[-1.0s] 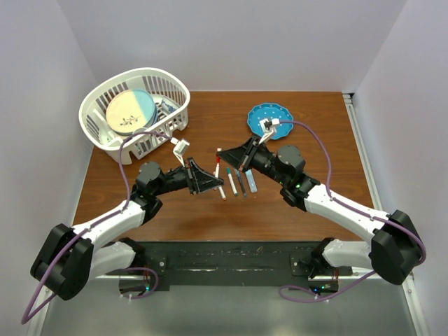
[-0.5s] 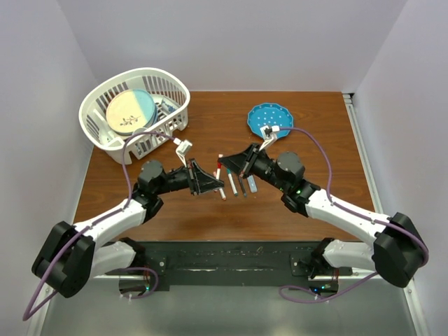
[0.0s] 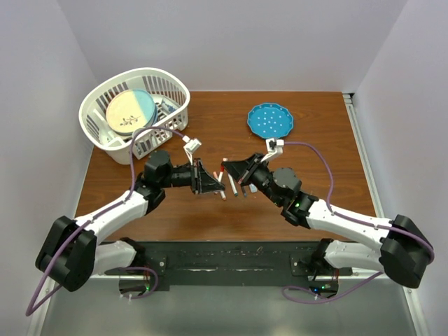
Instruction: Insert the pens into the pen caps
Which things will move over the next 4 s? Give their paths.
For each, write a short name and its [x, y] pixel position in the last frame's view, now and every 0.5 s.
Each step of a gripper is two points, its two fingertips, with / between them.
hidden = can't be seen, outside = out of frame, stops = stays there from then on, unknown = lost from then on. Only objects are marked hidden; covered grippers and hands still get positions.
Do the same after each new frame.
white marker pen body: [219, 180] [215, 183] [213, 185] [232, 180] [262, 174] [266, 182] stops
red pen cap: [223, 165] [219, 168] [216, 169] hidden hidden hidden [264, 170] stops
robot's left gripper: [224, 185]/[225, 185] [222, 187]/[222, 187] [218, 189]/[218, 189] [211, 175]/[215, 185] [196, 171]/[210, 181] [187, 169]/[203, 180] [185, 167]/[202, 178] [187, 161]/[202, 174] [188, 162]/[203, 175]
robot's right gripper: [221, 167]/[221, 167] [218, 169]/[218, 169] [212, 172]/[212, 172] [228, 157]/[228, 157] [262, 156]/[262, 156] [262, 169]/[265, 169] [257, 154]/[281, 152] [267, 165]/[289, 165] [269, 170]/[290, 169]

